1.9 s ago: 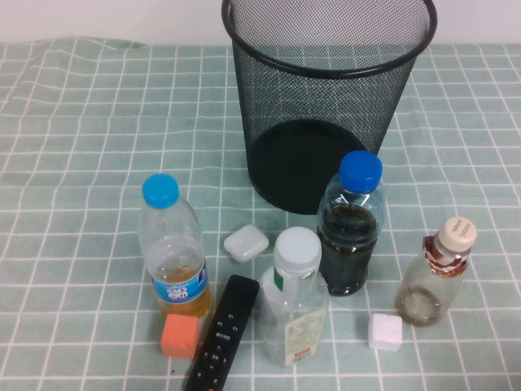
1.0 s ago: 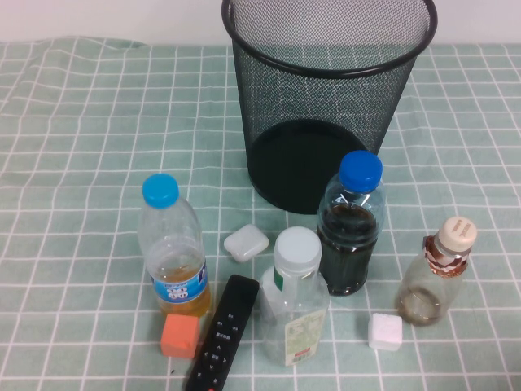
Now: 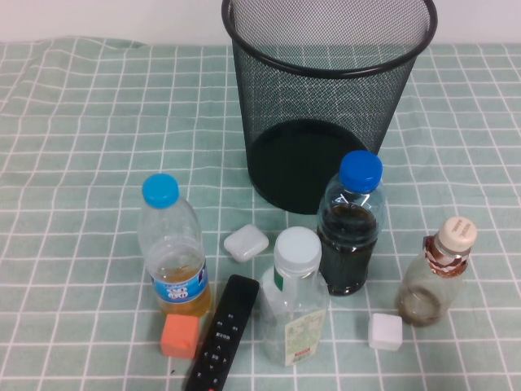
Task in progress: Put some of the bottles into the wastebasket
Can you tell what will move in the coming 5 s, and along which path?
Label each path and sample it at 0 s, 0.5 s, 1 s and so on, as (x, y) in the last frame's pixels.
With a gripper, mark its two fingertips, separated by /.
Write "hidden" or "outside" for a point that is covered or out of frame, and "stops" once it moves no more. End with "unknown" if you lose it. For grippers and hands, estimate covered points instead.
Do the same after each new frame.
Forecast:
small glass bottle with beige cap: (436, 273) (436, 273) (436, 273) (436, 273) (436, 273) (437, 271) (454, 262) (479, 198) (495, 47) (391, 57) (324, 76)
robot's right gripper: outside outside outside (504, 245)/outside (454, 240)/(508, 223) (430, 226)/(482, 212) (465, 204)/(466, 204) outside outside outside outside

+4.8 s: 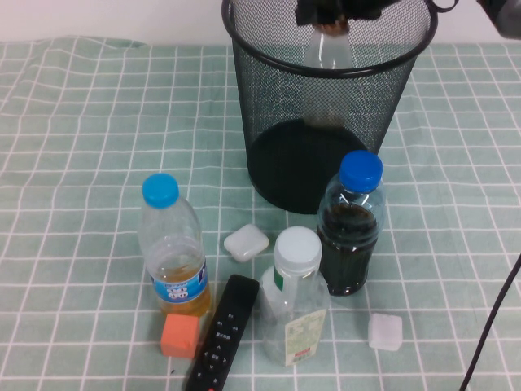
small glass bottle with beige cap: (328, 64) (317, 95) (305, 127) (294, 158) stops

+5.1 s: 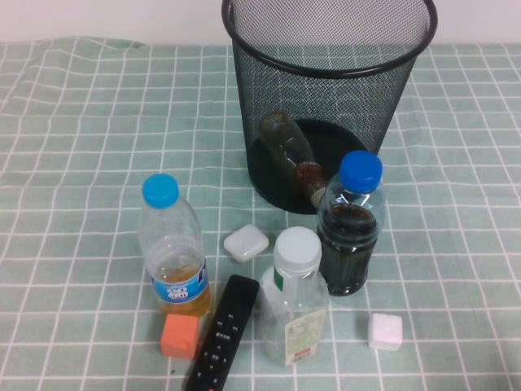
clear plastic bottle with white cap: (294, 300) (294, 300) (294, 300) (294, 300) (294, 300) (294, 300) (294, 299) (286, 293) (269, 277) (259, 170) (254, 2)
robot's left gripper: outside outside outside (200, 224)/(200, 224) (309, 276)/(317, 284) (311, 237)/(379, 292) (333, 240)/(399, 288) (333, 240)/(378, 268) (346, 253)/(380, 277) (337, 36)/(389, 66) outside

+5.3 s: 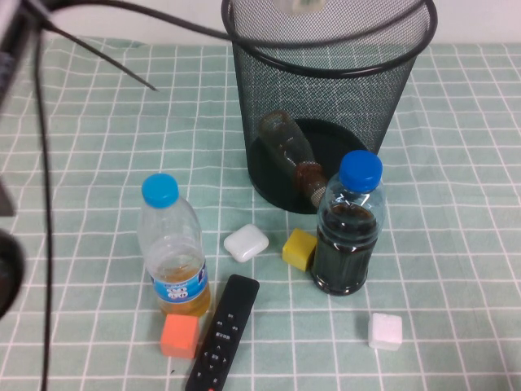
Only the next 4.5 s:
clear plastic bottle with white cap: (301, 2) (312, 56) (323, 92) (345, 99) stops
robot's left gripper: outside outside outside/(439, 9) outside outside outside (64, 293)/(64, 294) outside outside outside

